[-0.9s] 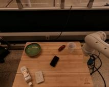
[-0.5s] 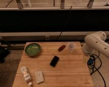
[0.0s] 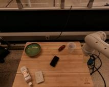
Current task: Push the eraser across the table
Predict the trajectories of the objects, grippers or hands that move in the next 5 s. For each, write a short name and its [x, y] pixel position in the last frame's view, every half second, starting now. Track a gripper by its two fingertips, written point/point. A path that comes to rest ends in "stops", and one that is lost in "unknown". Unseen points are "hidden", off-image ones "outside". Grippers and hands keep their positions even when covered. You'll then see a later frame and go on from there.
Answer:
robot's right gripper: [84, 63]/[81, 51] [84, 63]/[81, 51] [80, 64]/[77, 52] [75, 66]/[71, 54] [71, 66]/[67, 55] [68, 67]/[64, 56] [66, 65]/[63, 58] [64, 62]/[63, 60] [61, 61]/[61, 60] [58, 61]/[58, 60] [56, 61]/[56, 60]

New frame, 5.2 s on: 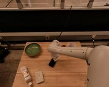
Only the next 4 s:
black eraser: [53, 62] [53, 62] [52, 62] [51, 62] [51, 62] [50, 63] [49, 63] [48, 63] [47, 63]
robot's right gripper: [55, 61]/[54, 61] [55, 61]/[54, 61] [54, 62]/[54, 61] [53, 62]/[53, 61] [52, 62]/[51, 61] [52, 62]/[51, 61] [51, 62]/[50, 61] [50, 62]/[49, 61] [49, 62]/[49, 61]

